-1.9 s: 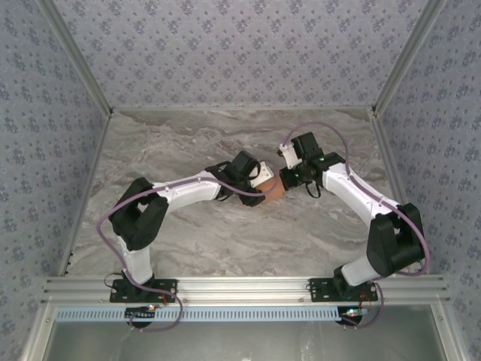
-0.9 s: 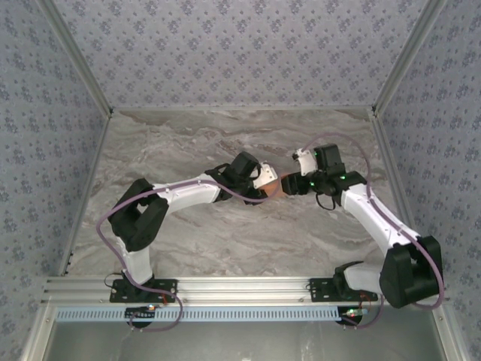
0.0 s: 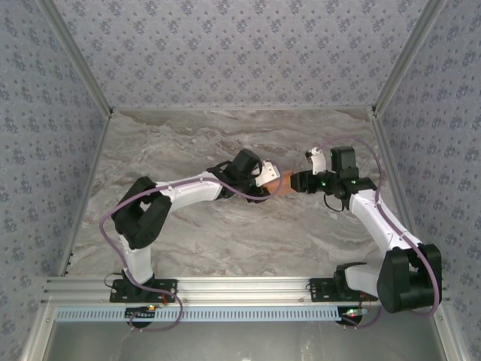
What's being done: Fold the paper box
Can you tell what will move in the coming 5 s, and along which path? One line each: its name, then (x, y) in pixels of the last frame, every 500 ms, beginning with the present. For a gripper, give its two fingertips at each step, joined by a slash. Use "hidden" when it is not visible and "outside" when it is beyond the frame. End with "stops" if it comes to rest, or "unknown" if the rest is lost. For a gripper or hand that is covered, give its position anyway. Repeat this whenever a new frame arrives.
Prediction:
orange paper box: (272, 186) (272, 185) (275, 185) (275, 186) (273, 187) (269, 194) (264, 200) (260, 203) (260, 201) (261, 198) (260, 197)
robot's left gripper: (262, 181)/(268, 193) (261, 182)/(267, 194) (260, 183)/(266, 195) (260, 184)/(264, 197) (258, 184)/(263, 199) (257, 188)/(260, 201) (245, 193)/(244, 207) (245, 194)/(245, 207) (244, 191)/(246, 204) stops
robot's right gripper: (289, 180)/(297, 178) (290, 180)/(295, 177) (303, 175)/(310, 174) (295, 175)/(298, 175) (293, 179)/(298, 180) (301, 183)/(313, 177) (283, 196)/(285, 180) (278, 205)/(279, 191) (288, 189)/(297, 184) (284, 196)/(292, 194) (283, 191)/(285, 190)

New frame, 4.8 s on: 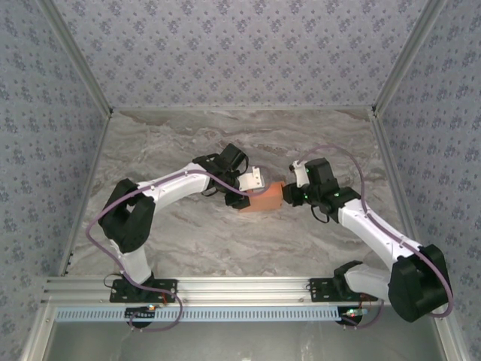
robot's left gripper: (245, 192)/(248, 203) (246, 191)/(248, 201) (246, 192)/(249, 201) (247, 192)/(249, 202) (247, 193)/(249, 202) (247, 192)/(250, 202) (249, 188)/(255, 206) (238, 163)/(251, 181) (238, 179)/(253, 190) (238, 177)/(252, 186) (237, 176)/(251, 184)
robot's right gripper: (284, 191)/(289, 190) (282, 187)/(283, 186) (283, 189)/(285, 189) (282, 193)/(294, 191) (286, 173)/(297, 178) (280, 185)/(287, 191) (286, 187)/(293, 193) (285, 185)/(292, 191) (285, 186)/(292, 192) (287, 187)/(296, 191) (281, 187)/(291, 189)

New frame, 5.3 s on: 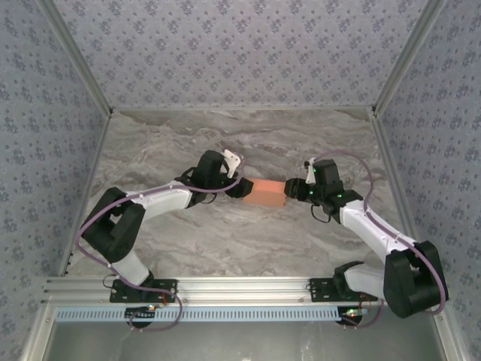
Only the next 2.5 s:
orange paper box: (265, 193) (260, 194) (262, 202) stops
robot's left gripper: (236, 175)/(251, 184) (235, 188)/(249, 200) (219, 187)/(238, 204) (144, 173)/(172, 175) (140, 177)/(165, 176) (140, 174)/(165, 173)
robot's right gripper: (286, 187)/(297, 189) (291, 180)/(303, 185) (290, 184)/(312, 191) (316, 189)/(343, 187) (321, 179)/(347, 180) (319, 171)/(344, 171)

